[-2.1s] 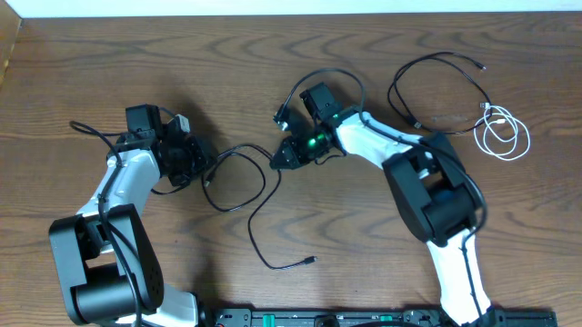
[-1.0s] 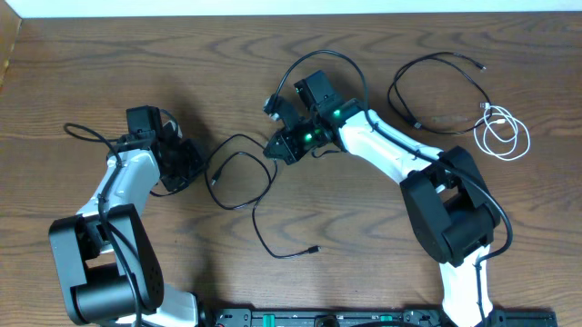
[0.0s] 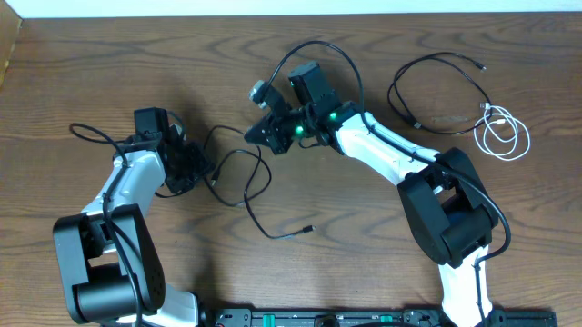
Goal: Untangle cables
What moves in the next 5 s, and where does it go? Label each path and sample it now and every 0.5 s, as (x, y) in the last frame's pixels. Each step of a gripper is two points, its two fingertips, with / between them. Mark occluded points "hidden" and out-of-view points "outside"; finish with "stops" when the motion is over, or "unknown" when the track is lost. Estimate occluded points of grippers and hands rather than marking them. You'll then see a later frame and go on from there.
loose black USB cable: (245, 178) (248, 157) (251, 151) (253, 149) (253, 149) (253, 149) (252, 149) (223, 134) (229, 110) stops
robot's left gripper: (200, 173)/(212, 164) (201, 173)/(213, 164) (201, 173)/(213, 164) (188, 178)/(200, 167) (186, 179)/(197, 169) (173, 186)/(182, 174) (174, 186)/(183, 174) (174, 186)/(184, 174) (177, 185)/(186, 172) (177, 185)/(186, 172) (184, 180)/(191, 171)
robot's right gripper: (247, 138)/(247, 138) (256, 107)/(256, 107) (257, 111)/(283, 111) (281, 171)/(298, 169) (253, 204)/(270, 198) (247, 205)/(256, 201) (243, 203)/(247, 201) (187, 144)/(187, 144) (215, 115)/(216, 114) (225, 130)/(240, 124) (235, 76)/(235, 76)

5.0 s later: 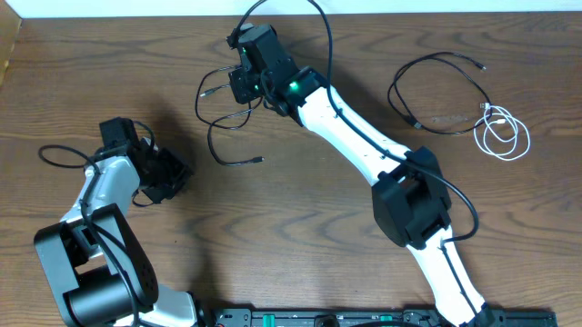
loose black USB cable: (229, 112) (230, 113) (240, 133) (243, 146) (243, 146) (236, 152) (235, 156) (238, 158) (241, 160) (244, 162) (245, 163)
robot's left gripper: (184, 180)/(191, 171) (202, 165)/(203, 164) (216, 161)/(217, 160) (232, 177)/(233, 176) (233, 192)/(234, 191) (210, 179)/(211, 178) (205, 171)/(206, 170) (222, 185)/(223, 184) (226, 194)/(228, 193) (213, 187)/(216, 185) (197, 165)/(200, 162)
robot's right gripper: (235, 76)/(235, 76) (235, 108)/(235, 108) (252, 134)/(252, 134) (249, 150)/(249, 150) (249, 151)/(249, 151) (250, 153)/(250, 153) (250, 158)/(250, 158) (250, 159)/(250, 159) (249, 159)/(249, 159) (248, 161)/(248, 161) (250, 168)/(250, 168)

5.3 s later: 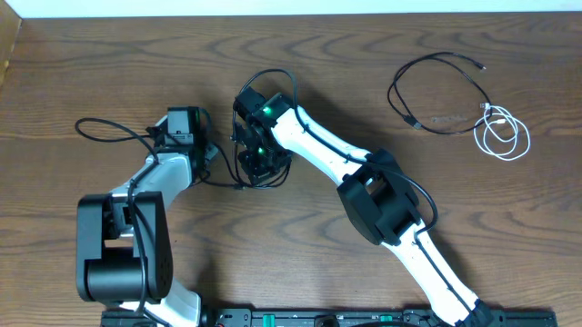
loose black USB cable: (246, 164) (249, 170) (251, 171) (254, 171) (254, 169) (254, 169) (255, 167) (259, 157) (261, 157) (260, 156) (255, 150)
robot's left gripper: (193, 155)/(196, 153) (205, 142)/(210, 138) (220, 139)/(226, 134) (208, 136)/(212, 130) (185, 145)/(190, 138) (159, 162)/(164, 153) stops
robot's right gripper: (255, 184)/(255, 184) (247, 191)/(247, 191) (253, 183)/(266, 175) (263, 174)/(288, 160) (250, 166)/(270, 151) (213, 151)/(227, 130) (221, 141)/(223, 139) (261, 119)/(264, 114) (252, 164)/(267, 144) (250, 193)/(260, 179) (256, 182)/(256, 182)

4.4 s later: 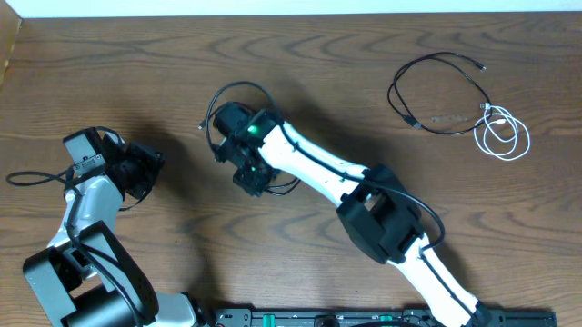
loose black USB cable: (261, 157) (256, 151) (252, 145) (254, 149) (260, 162) (259, 164) stops
robot's right gripper: (250, 191)/(261, 176) (255, 181)/(255, 181) (252, 157)/(252, 157) (242, 107)/(242, 107) outside (290, 108)/(308, 86) (262, 168)/(274, 147) (261, 194)/(271, 179) (260, 205)/(269, 191) (253, 217)/(261, 205) (259, 213)/(259, 213)

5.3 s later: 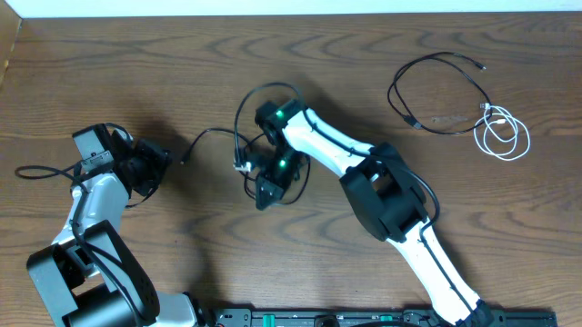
loose black USB cable: (258, 164) (258, 135) (312, 86) (405, 57) (418, 79) (385, 113) stops
robot's left gripper: (165, 161)/(171, 151) (165, 160)/(171, 151) (165, 160)/(171, 151) (165, 160)/(171, 150) (165, 160)/(171, 150) (169, 157)/(172, 153) (210, 143)/(211, 142) (239, 146)/(240, 146) (235, 146)/(238, 146) (227, 146)/(245, 146) (217, 147)/(255, 148)
robot's right gripper: (259, 206)/(259, 206) (242, 101)/(242, 101) outside outside (455, 16)/(484, 12) (414, 58)/(463, 52) (381, 102)/(422, 98) (364, 114)/(403, 109) (361, 124)/(401, 119) (375, 127)/(418, 123) (376, 128)/(419, 124)

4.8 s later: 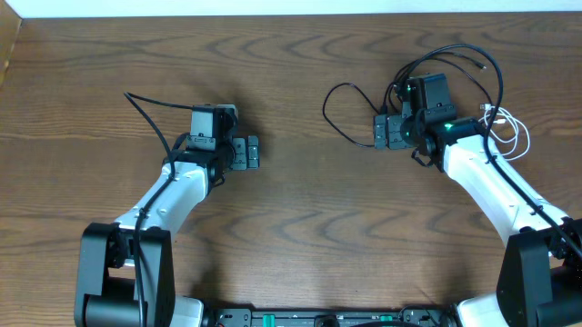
robot's right gripper: (376, 128)/(419, 124) (376, 128)/(419, 124) (376, 128)/(419, 124) (377, 127)/(420, 123) (378, 107)/(427, 91) (395, 157)/(446, 136) (425, 172)/(480, 159) (419, 190)/(468, 179) (442, 181)/(495, 181) stops

